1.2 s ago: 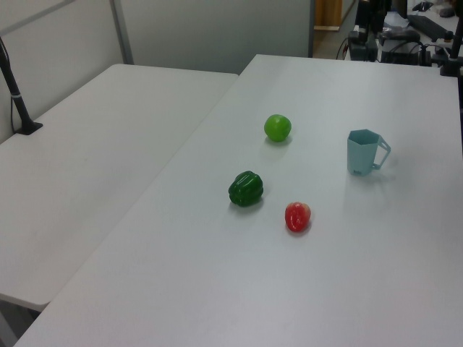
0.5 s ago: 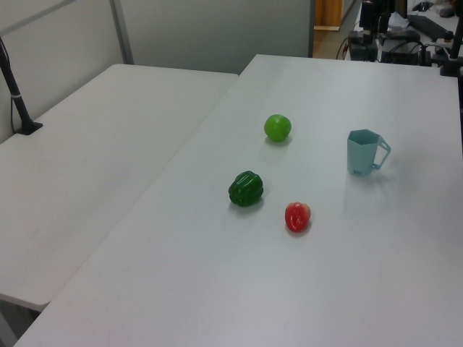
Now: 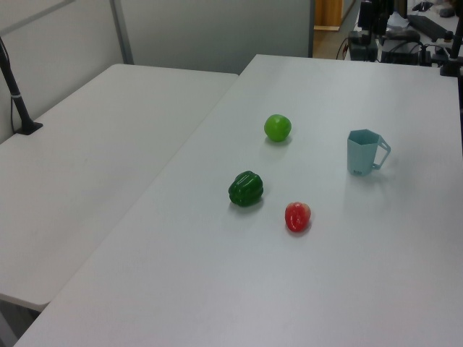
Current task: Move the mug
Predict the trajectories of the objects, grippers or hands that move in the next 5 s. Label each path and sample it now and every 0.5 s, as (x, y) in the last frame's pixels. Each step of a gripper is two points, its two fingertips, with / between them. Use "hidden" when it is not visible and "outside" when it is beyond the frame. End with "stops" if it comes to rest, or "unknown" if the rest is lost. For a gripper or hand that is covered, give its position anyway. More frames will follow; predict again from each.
teal hexagonal mug: (366, 153) (366, 153) (366, 153) (366, 153) (366, 153) (366, 153) (364, 153) (360, 150) (354, 141) (348, 130) (352, 156)
gripper: (381, 35)/(366, 45) (378, 41)/(364, 50) (389, 86)/(380, 98) (397, 123)/(388, 137) (388, 141)/(381, 153) (385, 151)/(379, 161) (384, 155)/(379, 163) (383, 157)/(380, 162) (375, 146)/(373, 151) (371, 136)/(370, 140) (376, 157)/(376, 162)

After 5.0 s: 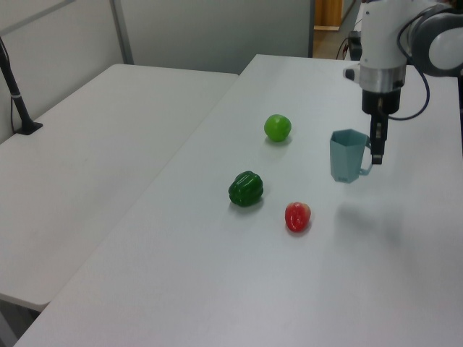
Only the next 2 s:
teal hexagonal mug: (352, 156) (347, 190) (342, 202) (341, 205) (341, 205)
gripper: (376, 157)/(376, 163) (374, 193)/(373, 199) (367, 205)/(366, 211) (367, 201)/(366, 216) (372, 135)/(365, 153)

